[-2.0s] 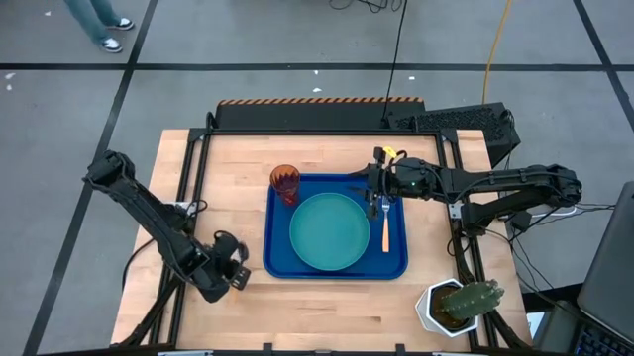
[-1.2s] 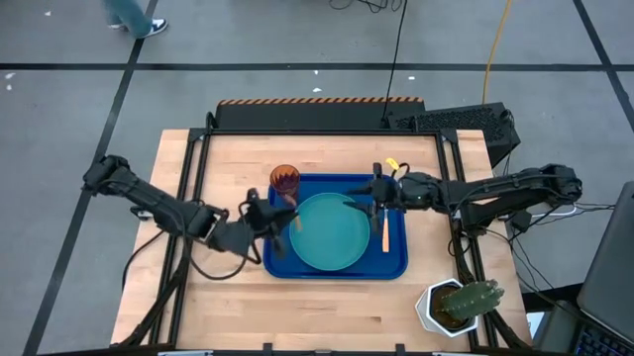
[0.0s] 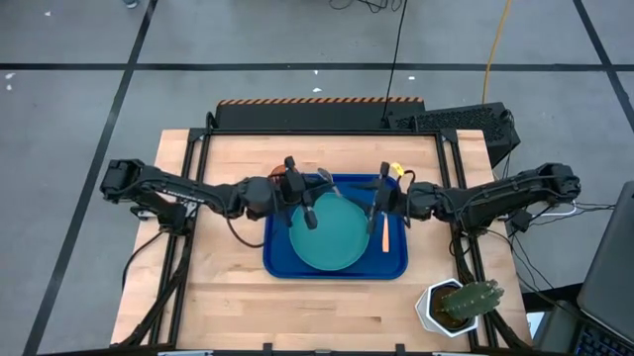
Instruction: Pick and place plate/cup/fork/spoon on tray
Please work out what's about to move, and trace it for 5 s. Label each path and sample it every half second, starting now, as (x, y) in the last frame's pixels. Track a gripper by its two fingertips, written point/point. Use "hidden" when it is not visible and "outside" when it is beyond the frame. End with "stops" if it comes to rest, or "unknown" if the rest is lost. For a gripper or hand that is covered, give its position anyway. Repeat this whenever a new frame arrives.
spoon with orange handle: (330, 183) (335, 195) (328, 181) (329, 181) (331, 184) (331, 184) (329, 181) (328, 177) stops
robot's left gripper: (333, 181)/(334, 183) (337, 194)/(337, 196) (334, 185)/(334, 187) (332, 176)/(333, 178) (333, 181)/(334, 183) (333, 181)/(334, 183) (330, 175)/(331, 177) stops
robot's right gripper: (345, 193)/(347, 184) (343, 204)/(344, 195) (352, 196)/(353, 187) (344, 203)/(349, 184) (342, 201)/(346, 182) (333, 196)/(339, 179) (336, 188)/(344, 172) (332, 188)/(340, 174) stops

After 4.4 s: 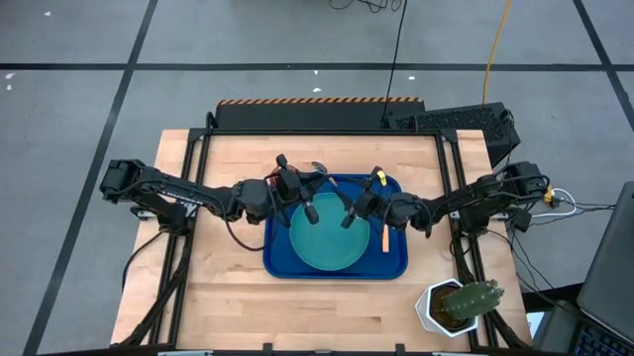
spoon with orange handle: (326, 175) (326, 176) (327, 177) (330, 176) (337, 170) (344, 164) (353, 162) (365, 167) (381, 184) (383, 204) (381, 216)
robot's left gripper: (328, 172)/(329, 174) (328, 173)/(329, 175) (328, 174)/(329, 176) (328, 175)/(329, 177) (327, 175)/(331, 181) (328, 182)/(331, 189) (328, 184)/(331, 191) (324, 168)/(327, 175) (316, 146)/(320, 152) (313, 141)/(317, 147) (314, 148)/(318, 154)
robot's right gripper: (333, 185)/(339, 175) (332, 184)/(338, 176) (335, 181)/(335, 180) (335, 181)/(335, 180) (335, 181)/(335, 181) (344, 173)/(344, 172) (365, 176)/(365, 175) (370, 192)/(370, 192) (381, 205)/(381, 206) (383, 227)/(383, 227) (379, 239)/(379, 239)

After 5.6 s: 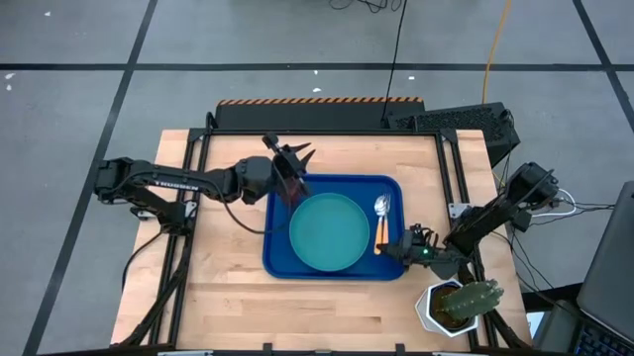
spoon with orange handle: (379, 224) (375, 234) (379, 226) (389, 222) (393, 223) (398, 224) (399, 224) (396, 225) (391, 225) stops
robot's right gripper: (377, 249)/(377, 249) (376, 255)/(376, 256) (380, 249)/(380, 249) (391, 245)/(391, 245) (404, 248)/(404, 248) (401, 249)/(402, 249) (399, 245)/(399, 245) (390, 248)/(391, 248) (390, 248)/(391, 248) (382, 250)/(382, 250) (390, 244)/(390, 244)

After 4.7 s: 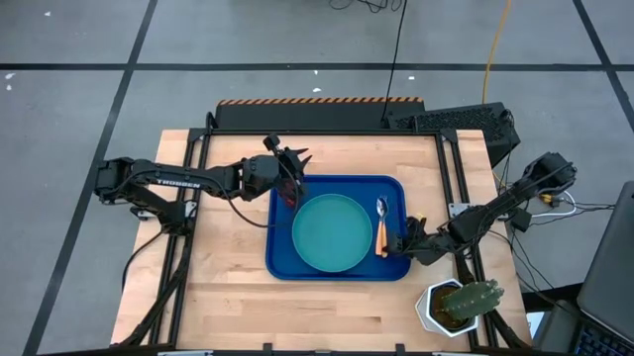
robot's right gripper: (382, 249)/(382, 250) (395, 242)/(395, 242) (394, 243)/(394, 243) (390, 246)/(390, 246) (389, 245)/(389, 245) (389, 245)/(390, 246) (388, 245)/(392, 247) (388, 253)/(392, 255) (387, 252)/(390, 253) (392, 236)/(395, 233) (394, 216)/(396, 210)

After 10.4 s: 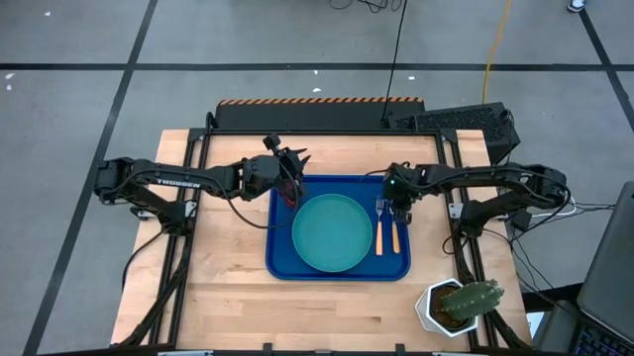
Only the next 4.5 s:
robot's right gripper: (391, 202)/(392, 197) (391, 200)/(392, 195) (391, 201)/(392, 197) (387, 200)/(387, 195) (383, 191)/(384, 186) (380, 192)/(381, 187) (377, 194)/(378, 189) (375, 193)/(376, 188) (378, 189)/(379, 184) (382, 223)/(382, 217)

